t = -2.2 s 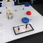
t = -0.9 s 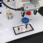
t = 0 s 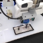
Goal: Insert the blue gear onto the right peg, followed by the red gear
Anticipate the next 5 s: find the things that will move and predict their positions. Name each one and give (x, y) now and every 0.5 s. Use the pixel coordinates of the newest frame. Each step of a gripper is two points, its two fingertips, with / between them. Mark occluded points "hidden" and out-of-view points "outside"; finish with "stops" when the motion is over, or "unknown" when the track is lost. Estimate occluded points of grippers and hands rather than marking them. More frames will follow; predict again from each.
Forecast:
blue gear: (26, 20) (27, 20) (29, 19) (30, 17) (30, 20) (30, 24) (29, 25) (30, 25) (29, 24) (29, 24) (28, 24)
robot gripper: (22, 22)/(33, 20) (24, 22)/(32, 21) (25, 21)/(33, 20) (26, 20)/(35, 18) (26, 23)/(35, 21) (26, 28)/(35, 26) (25, 28)/(35, 26) (25, 28)/(35, 26) (25, 27)/(34, 25) (25, 27)/(34, 25) (24, 27)/(34, 25)

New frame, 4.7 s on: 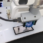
blue gear: (29, 24) (28, 24) (28, 24) (27, 25) (27, 26) (27, 26) (27, 27) stops
robot gripper: (25, 27)/(34, 25) (24, 27)/(33, 25) (24, 27)/(33, 25) (23, 27)/(33, 25) (23, 27)/(34, 25) (23, 28)/(35, 25) (23, 28)/(36, 25) (24, 21)/(36, 19) (26, 15)/(37, 13) (26, 12)/(36, 10) (25, 13)/(34, 12)

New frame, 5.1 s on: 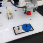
red gear: (29, 13) (29, 13) (29, 13) (30, 12) (31, 10) (32, 8) (32, 8) (33, 8) (34, 11) (33, 16) (31, 20)
robot gripper: (25, 13)/(34, 12) (25, 14)/(33, 12) (25, 14)/(33, 13) (27, 13)/(32, 12) (28, 11)/(33, 10) (29, 10)/(34, 9) (28, 9)/(35, 8) (29, 10)/(36, 9) (30, 13)/(37, 12) (29, 18)/(36, 16) (27, 22)/(34, 20)

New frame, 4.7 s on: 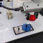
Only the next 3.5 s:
red gear: (32, 18) (30, 21) (27, 24) (27, 24) (28, 22) (28, 23) (27, 25) (27, 26)
robot gripper: (28, 20)/(36, 18) (26, 23)/(33, 21) (24, 25)/(31, 24) (24, 25)/(31, 24) (25, 24)/(32, 23) (24, 24)/(31, 23) (24, 27)/(31, 25) (24, 28)/(30, 26)

